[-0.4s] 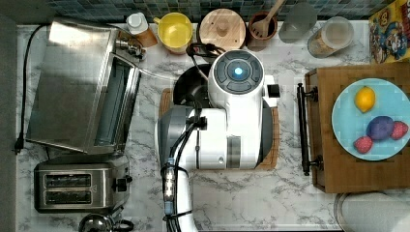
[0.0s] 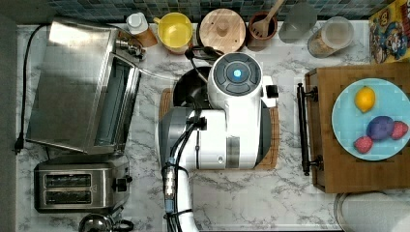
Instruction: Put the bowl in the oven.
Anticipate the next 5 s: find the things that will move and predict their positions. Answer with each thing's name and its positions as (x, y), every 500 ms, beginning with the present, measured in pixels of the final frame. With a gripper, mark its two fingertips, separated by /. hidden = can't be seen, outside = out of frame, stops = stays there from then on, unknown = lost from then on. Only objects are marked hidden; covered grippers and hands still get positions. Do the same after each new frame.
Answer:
black bowl: (201, 94) (182, 96) (164, 97) (145, 99) (135, 100) (128, 101) (123, 101) (121, 101) (120, 102) (117, 102) (112, 100)
gripper: (229, 114)/(224, 110) (217, 105)/(212, 103) (192, 114)/(186, 112) (178, 116)/(173, 114) (169, 109)/(164, 107) (157, 107)/(152, 106) (136, 107)/(131, 105) (132, 99)/(127, 97) (129, 104)/(124, 102) (130, 102)/(119, 98) (129, 107)/(115, 97)

